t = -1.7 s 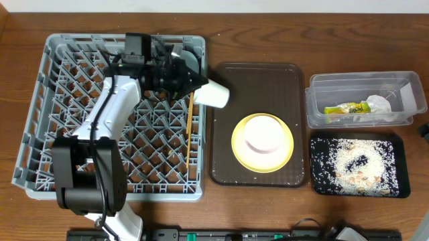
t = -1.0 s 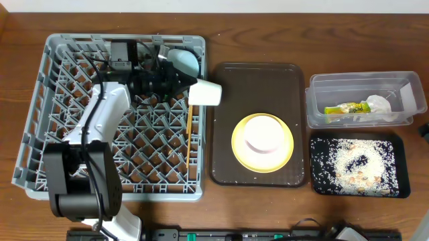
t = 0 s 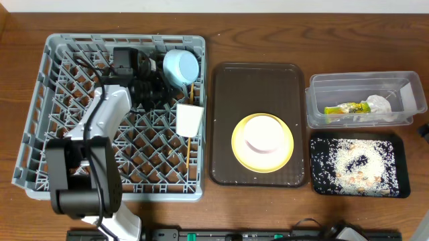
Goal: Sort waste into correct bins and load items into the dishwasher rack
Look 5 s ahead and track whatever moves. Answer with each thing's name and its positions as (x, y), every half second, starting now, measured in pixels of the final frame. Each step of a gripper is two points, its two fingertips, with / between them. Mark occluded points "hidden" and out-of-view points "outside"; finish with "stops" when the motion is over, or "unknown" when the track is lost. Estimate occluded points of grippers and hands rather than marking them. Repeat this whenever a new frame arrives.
white cup: (189, 120) (189, 120) (189, 119) (189, 116) (187, 108) (180, 100) (175, 101) (179, 109) (181, 105) stops
robot's left gripper: (176, 84)/(181, 80) (148, 72)/(163, 65) (164, 121)/(187, 118) (177, 121)/(202, 123) (181, 111)/(200, 113) (174, 116)/(194, 117) (165, 107)/(188, 106) (178, 104)/(199, 103) (179, 104)/(199, 103) (174, 105)/(202, 105) (169, 91)/(198, 89)

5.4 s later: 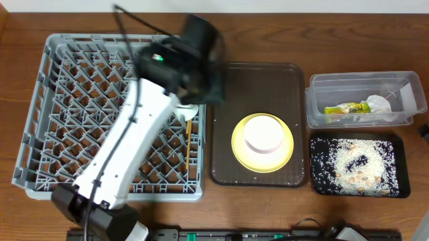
pale pink bowl: (263, 135) (263, 135) (263, 135) (262, 134) hidden (210, 88) (196, 101) (183, 121) (181, 129) (187, 133) (185, 135)
robot's left gripper: (213, 87)/(233, 87) (284, 124)/(299, 130) (289, 139)/(298, 143) (291, 141)/(297, 144) (288, 140)/(288, 141) (250, 80)/(251, 80) (206, 89)/(206, 89) (184, 109)/(183, 109) (178, 113)/(178, 112) (185, 114)/(185, 114) (186, 116)/(186, 116)

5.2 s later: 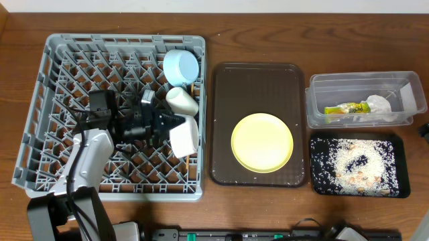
pale pink bowl: (184, 136) (180, 134) (189, 111) (217, 109) (234, 108) stops
robot's left gripper: (185, 117)/(185, 115) (178, 111)/(184, 100) (167, 113)/(186, 103) (176, 98)/(187, 96) (226, 106)/(237, 108) (251, 90)/(265, 93) (254, 102)/(266, 105) (260, 104)/(270, 107) (259, 108)/(265, 110) (261, 108)/(262, 109) (259, 107)/(261, 108)

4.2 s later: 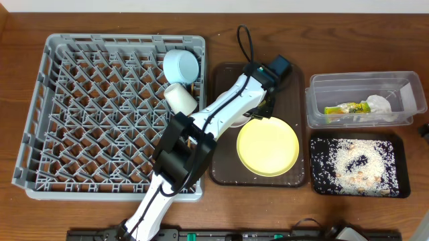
pale pink bowl: (234, 109) (233, 109) (233, 108) (233, 108) (222, 102) (204, 101) (196, 116) (189, 124) (183, 131) (177, 132) (175, 132)
robot's left gripper: (259, 108)/(264, 109) (260, 108)/(261, 108) (259, 108)/(263, 110) (260, 110)/(261, 110) (257, 79)/(258, 79) (206, 78)/(206, 78) (191, 101)/(191, 101) (181, 108)/(181, 108) (175, 115)/(177, 108) (148, 116)/(152, 105) (143, 99)/(156, 95)

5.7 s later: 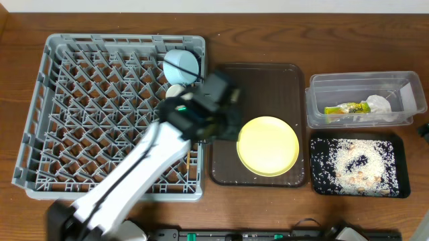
yellow plate: (267, 146) (267, 146) (268, 146) (260, 129) (201, 63) (139, 58) (135, 66) (129, 72) (133, 84) (142, 90) (150, 92)
robot's left gripper: (236, 121)/(251, 123) (243, 132)/(256, 135) (246, 138)/(252, 139) (248, 131)/(249, 131) (159, 63)/(160, 63) (122, 57)/(123, 57) (118, 57)/(119, 57) (112, 66)/(112, 66) (122, 73)/(126, 73) (145, 74)/(152, 75) (166, 80)/(185, 85)

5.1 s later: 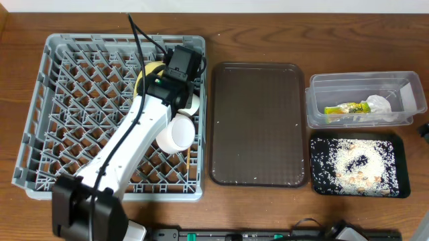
robot's left gripper: (164, 79)/(187, 83) (140, 66)/(175, 63) (120, 83)/(155, 71) stops
robot's right gripper: outside outside outside outside (423, 123)/outside (357, 110)/(399, 129) (385, 145)/(424, 166) (356, 120)/(391, 126) (317, 133)/(353, 135) (315, 136)/(352, 135) (312, 137)/(350, 134)

